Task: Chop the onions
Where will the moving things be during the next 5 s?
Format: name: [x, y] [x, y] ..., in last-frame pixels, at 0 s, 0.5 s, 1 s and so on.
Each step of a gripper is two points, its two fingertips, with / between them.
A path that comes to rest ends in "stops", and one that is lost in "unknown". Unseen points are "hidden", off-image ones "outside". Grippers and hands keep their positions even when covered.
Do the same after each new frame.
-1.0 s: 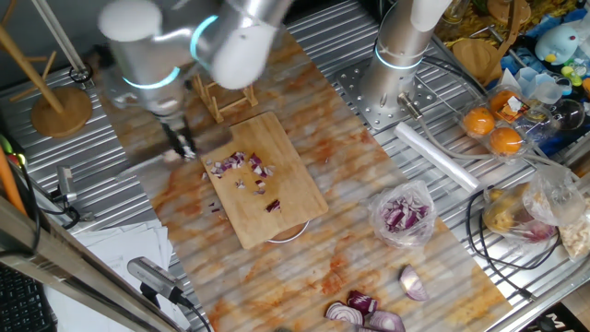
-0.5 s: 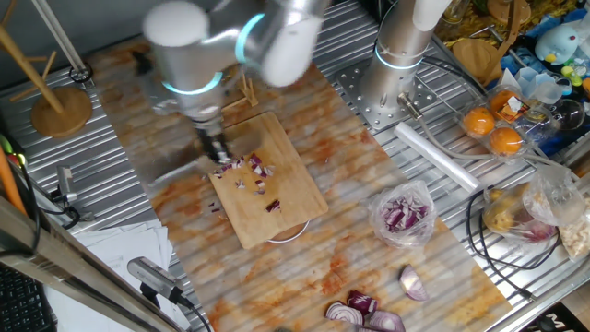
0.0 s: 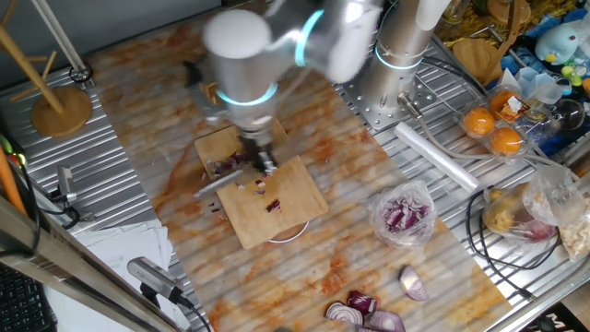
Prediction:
kitchen knife: [247, 172] [271, 166] [270, 161] [269, 157] [269, 154] [268, 151] [259, 125] [251, 103] [246, 96] [241, 88] [232, 79]
gripper: [263, 172]/[263, 172] [284, 167]/[284, 166] [282, 158]/[282, 157] [281, 152]/[281, 152] [280, 153]/[280, 153] [280, 153]/[280, 153] [272, 133]/[272, 132] [260, 103]/[260, 102] [257, 98]/[257, 98] [255, 95]/[254, 94] [247, 82]/[247, 81]

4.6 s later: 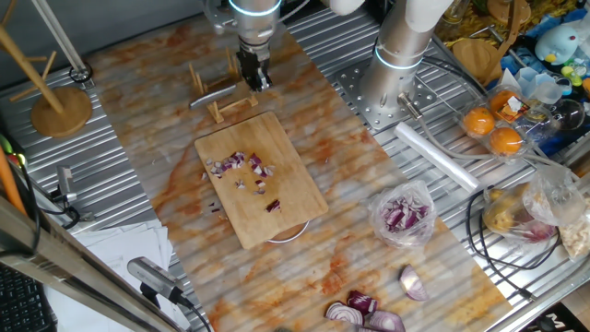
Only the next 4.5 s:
kitchen knife: [240, 87] [230, 77] [222, 71] [220, 77] [217, 84] [216, 90] [218, 93] stops
gripper: [253, 92]/[253, 91] [244, 79]/[244, 79] [235, 75]/[235, 75] [228, 80]/[228, 79] [227, 89]/[227, 89] [228, 95]/[228, 95] [229, 98]/[229, 98] [228, 98]/[227, 98] [226, 96]/[219, 89] [230, 80]/[222, 71]

